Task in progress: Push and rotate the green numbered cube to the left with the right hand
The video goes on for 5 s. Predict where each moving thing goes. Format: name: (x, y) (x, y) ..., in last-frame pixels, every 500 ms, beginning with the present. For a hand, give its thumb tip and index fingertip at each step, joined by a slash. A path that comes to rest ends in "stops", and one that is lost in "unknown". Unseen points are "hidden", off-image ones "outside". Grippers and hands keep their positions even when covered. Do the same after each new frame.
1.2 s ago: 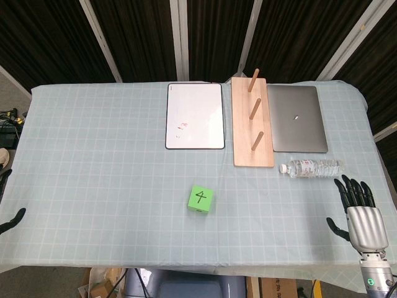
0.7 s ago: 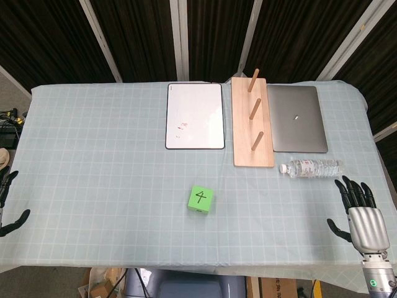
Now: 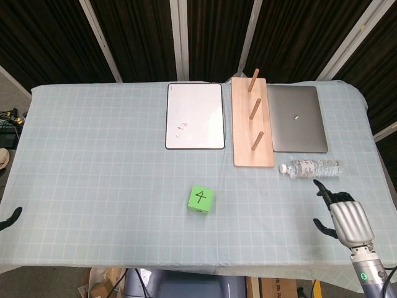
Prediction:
green numbered cube: (201, 199) (201, 199) (201, 199) (201, 199) (201, 199) (200, 198) (196, 196) (187, 198) (177, 201) (173, 203) (171, 206)
left hand: (20, 209)/(0, 171) (18, 208)/(0, 170) (16, 207)/(0, 170) (15, 207)/(0, 169) (15, 207)/(0, 169) (14, 206)/(0, 169) (12, 206)/(0, 169) (11, 206)/(0, 168) stops
right hand: (315, 220)/(315, 181) (294, 210)/(282, 190) (265, 215)/(252, 200) (238, 221)/(227, 207) (228, 213)/(219, 201) (223, 205)/(214, 194) (216, 198)/(207, 188) (203, 196)/(194, 186) (186, 198)/(178, 188) (174, 200)/(165, 191) (169, 205)/(161, 196)

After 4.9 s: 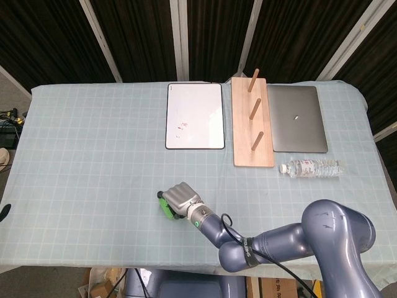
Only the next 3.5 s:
green numbered cube: (171, 206) (172, 209) (171, 214) (167, 211) stops
right hand: (169, 204)/(160, 196) (172, 209)/(164, 199) (169, 219)/(160, 210) (161, 222)/(150, 212) (171, 191)/(159, 174) (231, 172)/(227, 140) (292, 192)/(291, 157) (321, 220)/(322, 186)

